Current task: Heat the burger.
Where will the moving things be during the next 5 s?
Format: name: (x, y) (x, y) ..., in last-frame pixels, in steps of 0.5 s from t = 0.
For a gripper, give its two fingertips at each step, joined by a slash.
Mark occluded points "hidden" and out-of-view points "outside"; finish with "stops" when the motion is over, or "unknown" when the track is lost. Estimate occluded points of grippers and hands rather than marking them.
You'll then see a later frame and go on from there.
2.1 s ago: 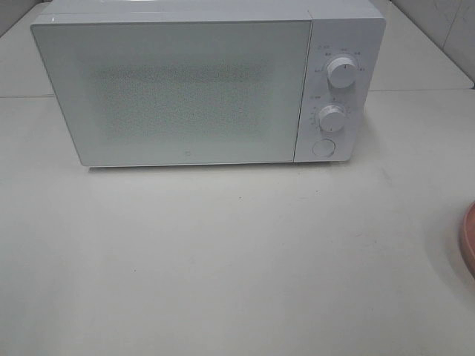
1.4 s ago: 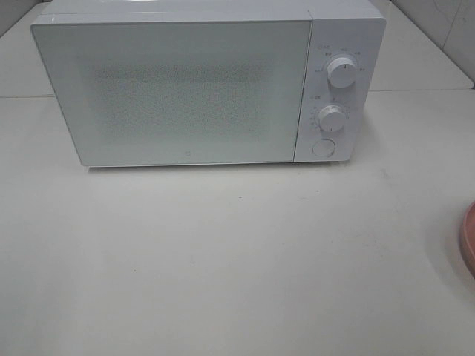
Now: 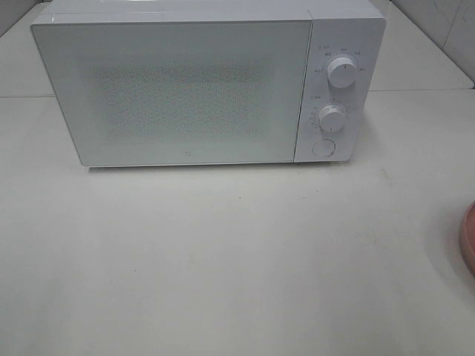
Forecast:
black robot gripper: outside outside outside (425, 98)/(428, 100) (381, 109)/(385, 111) (353, 128)/(358, 131) (348, 150)/(352, 150) (356, 163)/(359, 159) (348, 173)/(349, 168) (340, 176)/(341, 171) (333, 166)/(334, 161)

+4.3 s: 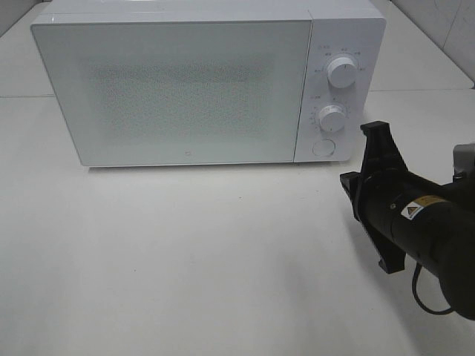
white microwave door: (178, 93) (178, 93) (178, 93) (178, 93) (178, 93) (178, 93) (178, 95) (178, 98) (164, 119) (132, 160) (110, 175)
black robot gripper: (343, 180)/(344, 175) (336, 170)/(336, 165) (329, 160)/(329, 155) (324, 154)/(325, 149) (324, 152)/(325, 148) (323, 151)/(324, 147) (322, 151)/(322, 146) (320, 150)/(321, 146) (319, 150)/(319, 145) stops

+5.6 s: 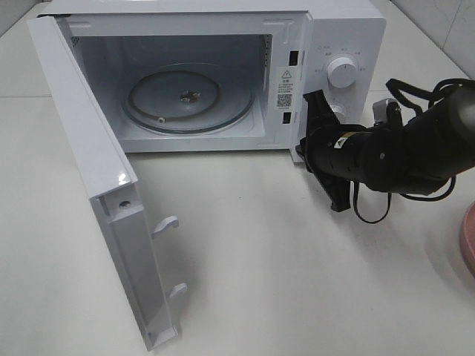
black robot gripper: (298, 151)/(301, 146) (297, 153)/(300, 149) (304, 176)/(308, 174) (336, 212)/(342, 212) (383, 226)/(392, 224) (412, 218)/(434, 210) (427, 202)/(466, 180) (460, 209)/(474, 188) (457, 239)/(474, 219) (437, 255)/(474, 237) (424, 267)/(474, 249)

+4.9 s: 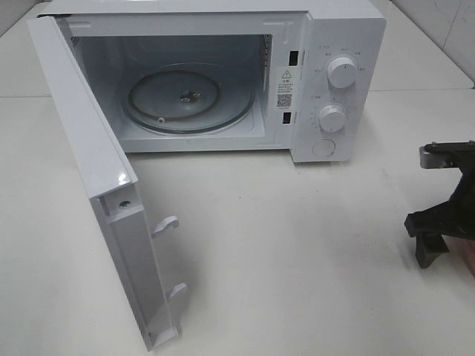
pink plate: (469, 239) (469, 239) (469, 245) (469, 249) (469, 251) (469, 252) hidden hidden hidden hidden hidden
black robot gripper: (423, 266)/(474, 248) (428, 271)/(474, 252) (448, 268)/(469, 257) (457, 269)/(467, 261) (459, 273)/(469, 265) (464, 271)/(471, 263) (474, 252)/(474, 246) (474, 245)/(474, 239) (474, 245)/(474, 239) (474, 247)/(474, 241) (467, 250)/(471, 244)

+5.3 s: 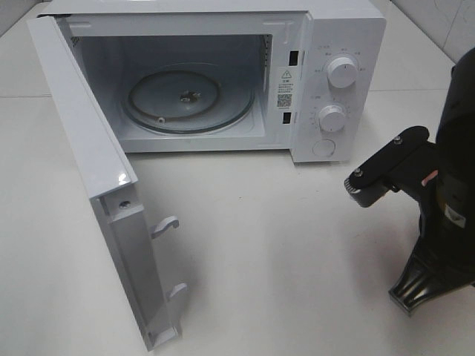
pink plate: (464, 206) (457, 210) (445, 204) (424, 191) (390, 187) (352, 168) (315, 158) (289, 161) (266, 164) (256, 168) (242, 173)
burger: hidden hidden hidden (447, 167) (403, 155) (363, 137) (317, 127) (286, 127) (258, 128) (245, 133) (228, 139)
black robot gripper: (462, 252)/(468, 245) (454, 255)/(460, 247) (444, 247)/(449, 239) (428, 232)/(433, 224) (405, 220)/(409, 211) (379, 199)/(382, 189) (352, 188)/(355, 178) (333, 191)/(336, 181) (316, 194)/(319, 184) (307, 199)/(310, 189) (299, 205)/(302, 195)

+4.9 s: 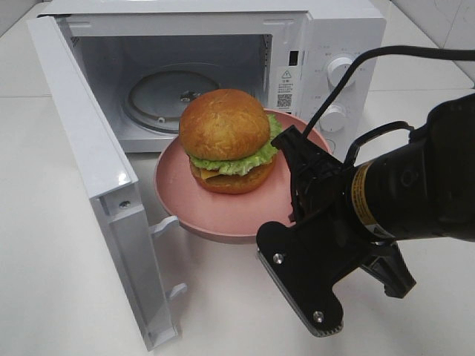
pink plate: (243, 175) (238, 167) (234, 159) (230, 151) (210, 144) (192, 135) (178, 128) (180, 118) (179, 112) (179, 108) (182, 102)
burger: (229, 141) (227, 133) (225, 125) (223, 116) (202, 111) (188, 104) (175, 97) (178, 89) (179, 86) (179, 82) (183, 75)
black robot gripper: (300, 207)/(303, 197) (298, 197)/(301, 186) (295, 186)/(298, 176) (293, 176)/(296, 166) (264, 167)/(267, 157) (239, 154)/(242, 146) (220, 144)/(223, 136) (218, 133)/(221, 125) (214, 126)/(217, 118) (207, 120)/(210, 113) (206, 113)/(209, 107)

